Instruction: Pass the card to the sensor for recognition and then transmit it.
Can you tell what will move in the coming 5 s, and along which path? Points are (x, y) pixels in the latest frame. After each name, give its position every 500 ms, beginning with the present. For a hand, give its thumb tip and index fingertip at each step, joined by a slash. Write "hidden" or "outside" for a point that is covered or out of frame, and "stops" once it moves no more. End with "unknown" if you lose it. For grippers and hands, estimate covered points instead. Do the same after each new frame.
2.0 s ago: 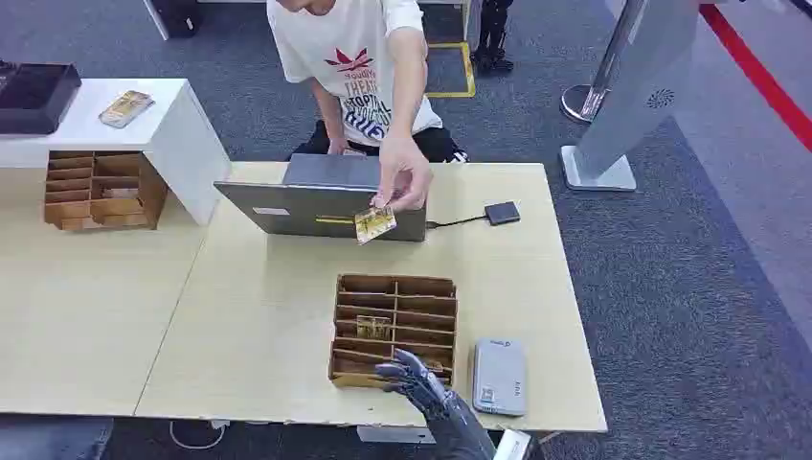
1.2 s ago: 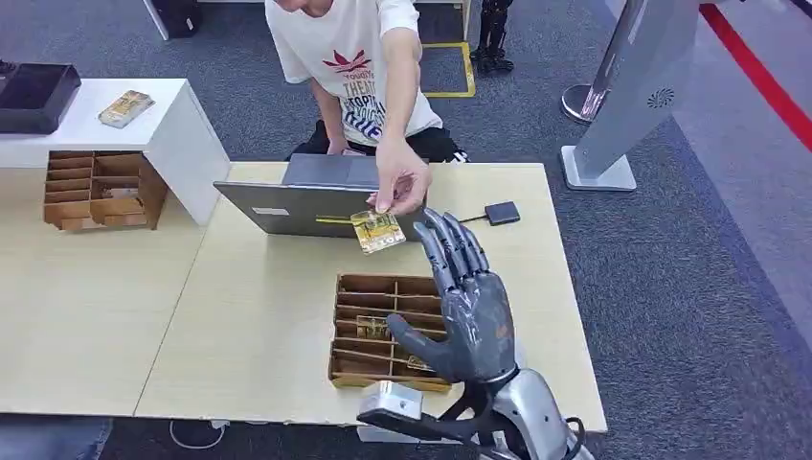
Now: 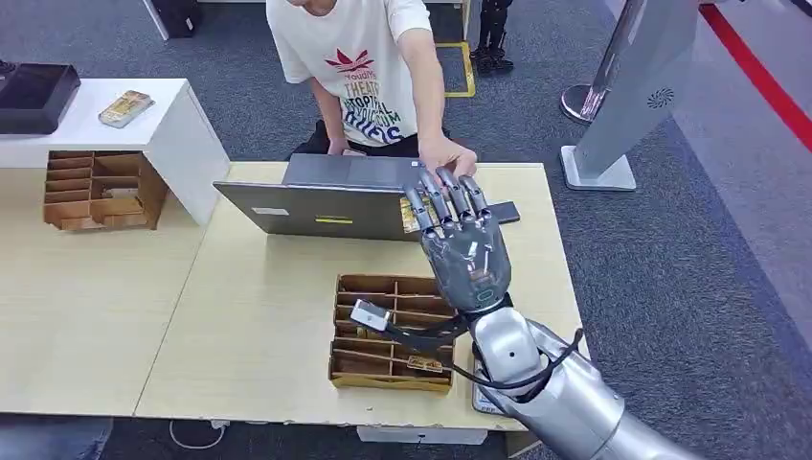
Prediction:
gold card: (422, 212) (425, 225) (419, 233) (430, 258) (481, 302) (515, 344) (501, 369) (491, 376) (513, 369) (515, 367) (505, 365)
smartphone: (353, 159) (353, 158) (359, 151) (368, 137) (370, 125) (372, 117) stops
robot hand: (428, 233)/(409, 189) (429, 233)/(420, 220) (424, 237)/(419, 223) (439, 259)/(441, 244) (493, 305)/(501, 293) (532, 348)/(544, 339) (516, 371)/(529, 363) (502, 379)/(515, 369) (525, 374)/(535, 364) (528, 372)/(537, 360) (513, 371)/(519, 355)
human hand on the left: (350, 154)/(343, 164) (347, 154)/(343, 164) (348, 149)/(350, 159) (356, 137)/(362, 146) (359, 126)/(364, 135) (359, 117)/(365, 127) (363, 116)/(369, 125) stops
human hand on the right: (429, 189)/(443, 192) (421, 161)/(430, 157) (392, 117)/(396, 114) (384, 147)/(389, 155) (396, 142)/(395, 154) (429, 158)/(440, 165) (444, 161)/(454, 168) stops

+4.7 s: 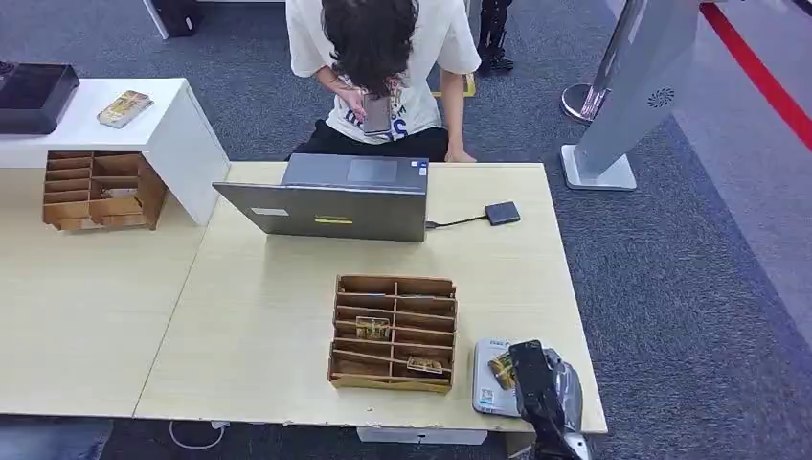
gold card: (511, 367) (501, 363) (492, 360) stops
light grey card reader: (500, 376) (488, 380) (478, 382) stops
smartphone: (377, 114) (377, 114) (377, 114) (377, 114) (376, 114) (377, 118) (374, 123) (370, 131) (364, 145) (354, 156) (359, 158)
robot hand: (524, 372)/(533, 358) (506, 369)/(510, 352) (492, 367)/(493, 347) stops
human hand on the left: (365, 116)/(372, 125) (365, 115)/(372, 125) (364, 114)/(372, 125) (364, 114)/(371, 125) (362, 114)/(370, 125) (372, 118)/(370, 128) (366, 122)/(368, 132) (360, 131)/(363, 140) (351, 145)/(354, 155) (343, 154)/(340, 165) (355, 153)/(348, 164)
human hand on the right: (447, 161)/(457, 168) (447, 161)/(457, 168) (447, 161)/(457, 168) (447, 161)/(457, 168) (447, 161)/(457, 168) (447, 161)/(457, 168) (446, 161)/(456, 168) (443, 160)/(453, 165) (446, 164)/(457, 168) (458, 181)/(470, 186) (459, 187)/(471, 189)

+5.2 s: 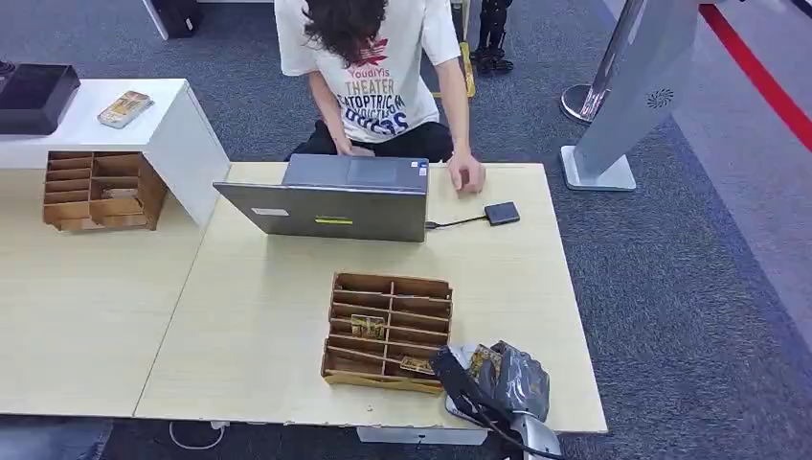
gold card: (488, 363) (488, 363) (488, 363) (488, 363) (488, 363) (491, 363) (541, 321) (553, 277) (509, 234) (496, 180) (527, 180)
robot hand: (490, 370)/(496, 349) (490, 370)/(496, 349) (490, 370)/(496, 349) (490, 370)/(497, 349) (491, 370)/(497, 348) (494, 370)/(500, 348) (554, 329)/(558, 313) (571, 286)/(568, 272) (522, 238)/(505, 222) (500, 186)/(499, 172) (524, 187)/(530, 165)
human hand on the left: (362, 154)/(351, 164) (343, 151)/(341, 164) (343, 154)/(343, 165) stops
human hand on the right: (458, 188)/(471, 189) (453, 187)/(466, 189) (461, 183)/(471, 188) (461, 184)/(472, 188) (462, 186)/(473, 188) (462, 187)/(473, 188) (462, 186)/(473, 188) (462, 186)/(473, 188) (462, 186)/(473, 189) (465, 177)/(485, 176) (472, 180)/(520, 175)

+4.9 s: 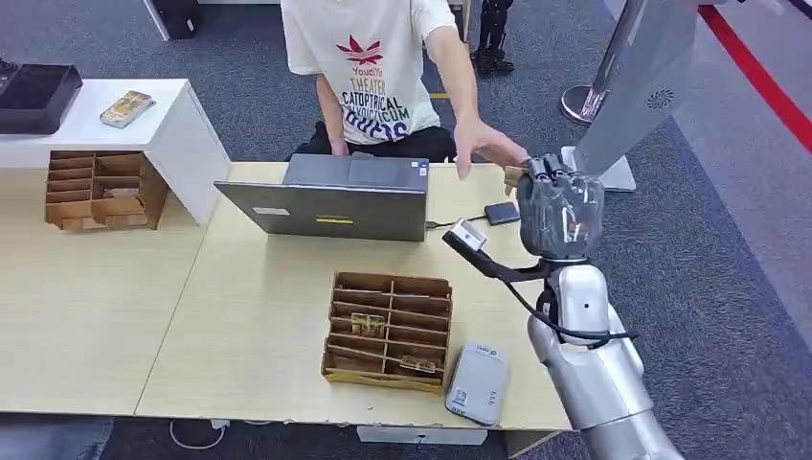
gold card: (524, 178) (538, 188) (505, 182) (472, 177) stops
robot hand: (523, 184)/(527, 165) (529, 200)/(544, 164) (492, 230)/(539, 172) (455, 260)/(533, 180) (433, 363)/(454, 310) (434, 362)/(434, 338) (413, 374)/(406, 356) (395, 389)/(389, 357) (397, 391)/(390, 361) (406, 390)/(401, 348) (412, 386)/(407, 346)
human hand on the right: (462, 177)/(513, 173) (513, 196)/(549, 182) (484, 186)/(516, 183) (455, 175)/(483, 184) (455, 173)/(483, 183) (457, 167)/(483, 182) stops

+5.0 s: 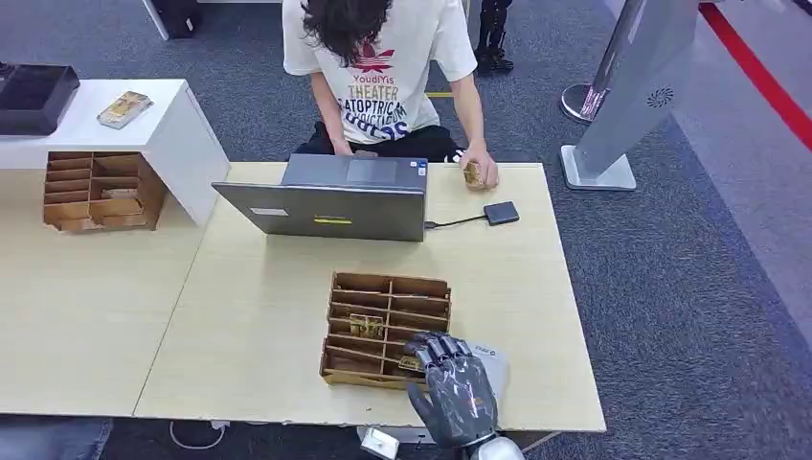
gold card: (417, 366) (417, 366) (417, 366) (417, 368) (417, 367) (418, 361) (422, 349) (426, 344) (429, 339) (441, 320) (452, 301)
robot hand: (412, 386)/(407, 346) (411, 382)/(406, 348) (411, 380)/(407, 348) (410, 376)/(408, 356) (409, 372)/(408, 359) (408, 364)/(408, 352) (414, 353)/(412, 341) (417, 347)/(417, 334) (420, 342)/(420, 329) (434, 329)/(434, 317) (448, 316)/(449, 305)
human hand on the left: (353, 158)/(349, 168) (353, 158)/(349, 168) (362, 155)/(353, 166) (370, 153)/(356, 166) (375, 153)/(358, 165) (376, 154)/(358, 165) (376, 152)/(358, 165) (364, 154)/(355, 165) (367, 154)/(354, 165) (371, 154)/(356, 165) (375, 154)/(358, 165)

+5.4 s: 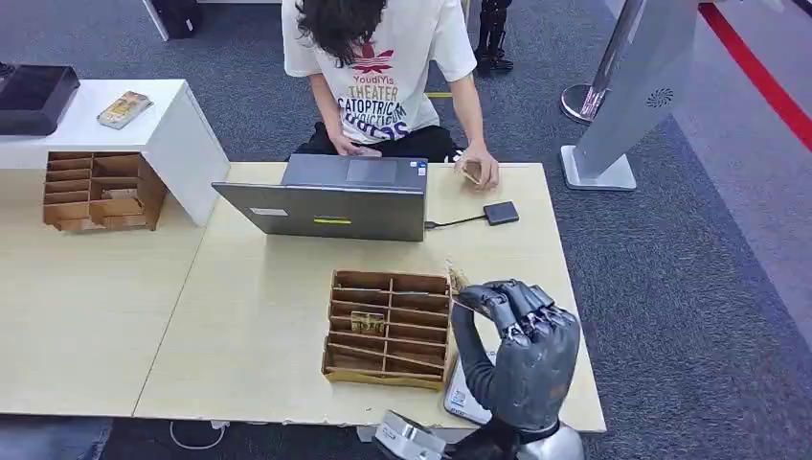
gold card: (471, 177) (471, 178) (471, 179) (474, 181) (469, 191) stops
gold card: (462, 286) (457, 239) (453, 192) (479, 170) (502, 168) (500, 169) (493, 168) (487, 171) (484, 180) (480, 189) (478, 194)
robot hand: (459, 306)/(461, 295) (454, 256)/(454, 243) (448, 206)/(448, 192) (476, 179)/(473, 162) (500, 177)/(496, 160) (494, 183)/(491, 163) (483, 188)/(479, 166) (469, 213)/(466, 187) (452, 265)/(450, 235) (435, 317)/(433, 283) (425, 348)/(424, 311)
human hand on the left: (378, 154)/(359, 165) (375, 154)/(357, 165) (371, 154)/(356, 165) (357, 156)/(351, 166) (352, 156)/(349, 166) (349, 155)/(347, 166) (347, 154)/(344, 166) (349, 154)/(344, 165) (358, 153)/(348, 165) (366, 153)/(353, 164) (372, 152)/(355, 164)
human hand on the right: (458, 170)/(482, 183) (457, 170)/(482, 184) (457, 170)/(482, 184) (458, 169)/(483, 184) (453, 185)/(483, 194) (459, 181)/(488, 188) (468, 171)/(494, 176) (474, 168)/(496, 171) (475, 175)/(494, 177) (476, 182)/(491, 182) (477, 187)/(490, 186)

